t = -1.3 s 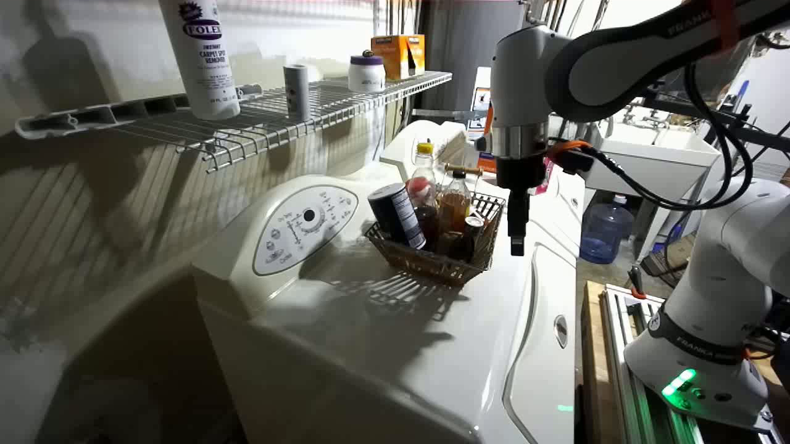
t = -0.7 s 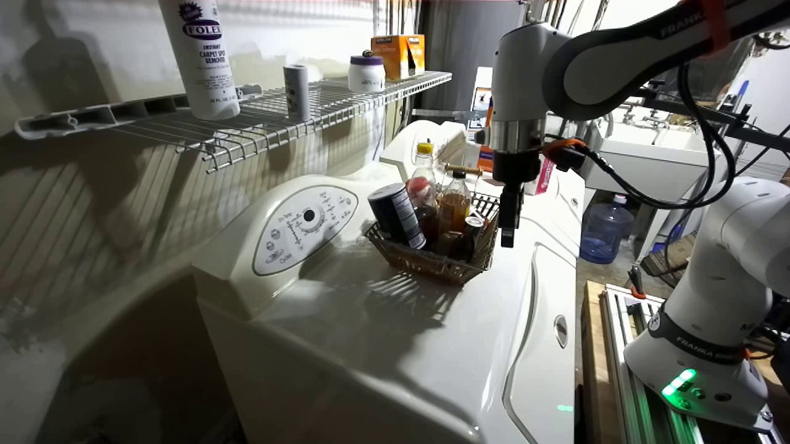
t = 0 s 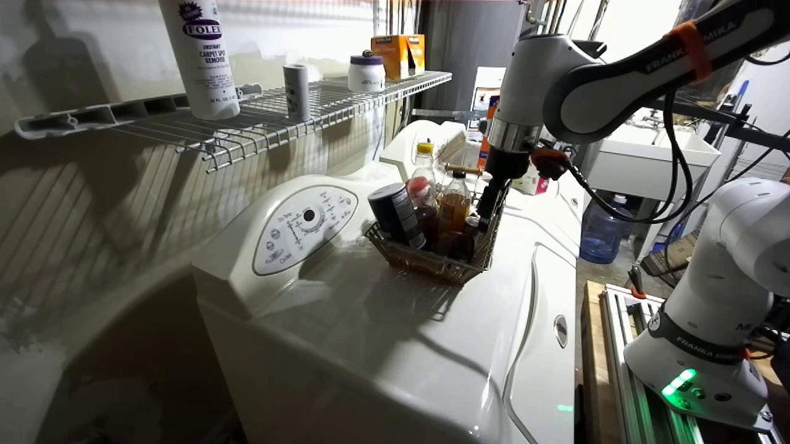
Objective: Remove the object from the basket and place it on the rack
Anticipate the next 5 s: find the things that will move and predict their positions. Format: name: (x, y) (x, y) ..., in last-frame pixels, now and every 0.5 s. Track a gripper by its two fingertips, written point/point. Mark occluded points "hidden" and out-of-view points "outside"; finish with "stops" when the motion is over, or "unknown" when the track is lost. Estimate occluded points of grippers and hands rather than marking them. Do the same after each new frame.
small black cylindrical can: (470, 241) (470, 241) (470, 241) (470, 241) (470, 241) (469, 240) (473, 232) (479, 223) (488, 185) (483, 159) (470, 148)
gripper: (494, 213)/(482, 230) (492, 214)/(478, 229) (488, 216)/(474, 229) (480, 222)/(472, 229) (480, 221)/(471, 228) (479, 216)/(464, 226) (473, 220)/(463, 225) (485, 208)/(475, 213) (496, 165)/(485, 169) (488, 131)/(477, 134) (485, 131)/(474, 134)

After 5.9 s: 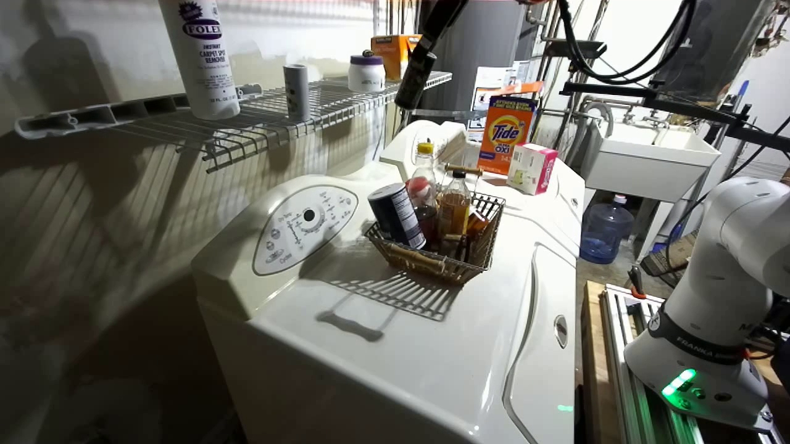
small black cylindrical can: (415, 79) (378, 67) (349, 60) (338, 66) (331, 72) (328, 77) (325, 82) stops
gripper: (421, 55)/(416, 59) (379, 40)/(375, 45) (354, 36)/(348, 39) (342, 42)/(335, 45) (335, 48)/(327, 52) (329, 57)/(322, 62) (328, 61)/(321, 66) (325, 63)/(318, 68) (325, 63)/(317, 69) (327, 66)/(313, 77) (328, 50)/(313, 60)

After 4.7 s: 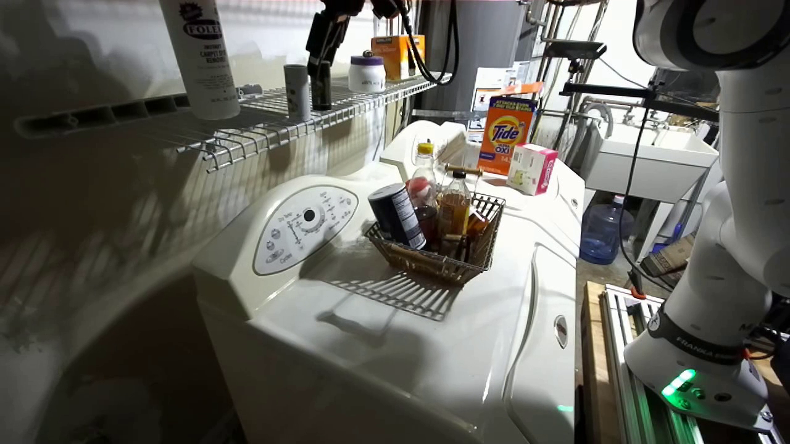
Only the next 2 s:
gripper: (327, 63)/(312, 74) (332, 36)/(317, 44) (352, 20)/(339, 19) (384, 21)/(375, 18) (406, 32)/(398, 33)

